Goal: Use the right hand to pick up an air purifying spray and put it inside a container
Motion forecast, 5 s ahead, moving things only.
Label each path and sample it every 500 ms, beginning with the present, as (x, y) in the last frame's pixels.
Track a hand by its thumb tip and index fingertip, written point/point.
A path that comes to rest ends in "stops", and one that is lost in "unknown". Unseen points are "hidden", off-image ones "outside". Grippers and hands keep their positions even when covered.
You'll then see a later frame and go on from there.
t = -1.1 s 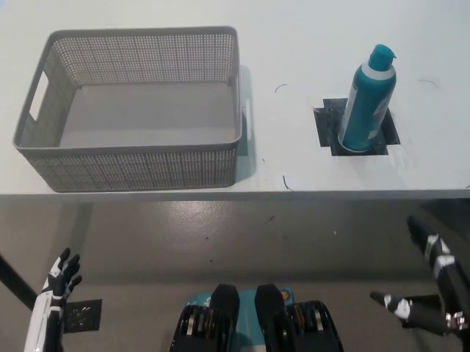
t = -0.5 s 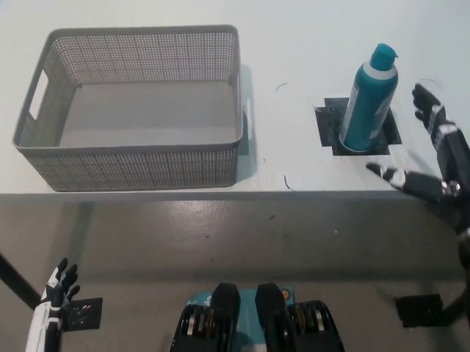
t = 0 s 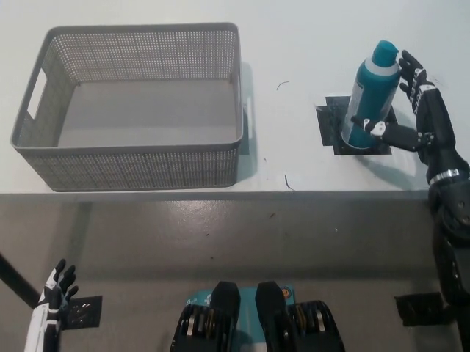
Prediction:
teal spray can: (372, 98) (372, 97) (367, 97) (370, 88) (395, 62) (432, 18) hidden (162, 28) (124, 93) (116, 109) (115, 110)
left robot hand: (73, 276)/(63, 260) (76, 273)/(65, 257) (76, 269)/(66, 252) (79, 263)/(69, 247) (82, 263)/(74, 247) (82, 264)/(74, 247) (83, 260)/(75, 243) (87, 249)/(79, 232) (89, 249)/(81, 232) (90, 255)/(82, 239) (90, 261)/(82, 244)
right robot hand: (351, 118)/(404, 51) (359, 117)/(407, 57) (353, 131)/(395, 83) (348, 109)/(391, 85) (384, 58)/(418, 64) (427, 4)/(459, 9) outside (145, 21)/(185, 7) (133, 12)/(170, 1) (167, 12)/(215, 0) (300, 108)/(338, 49)

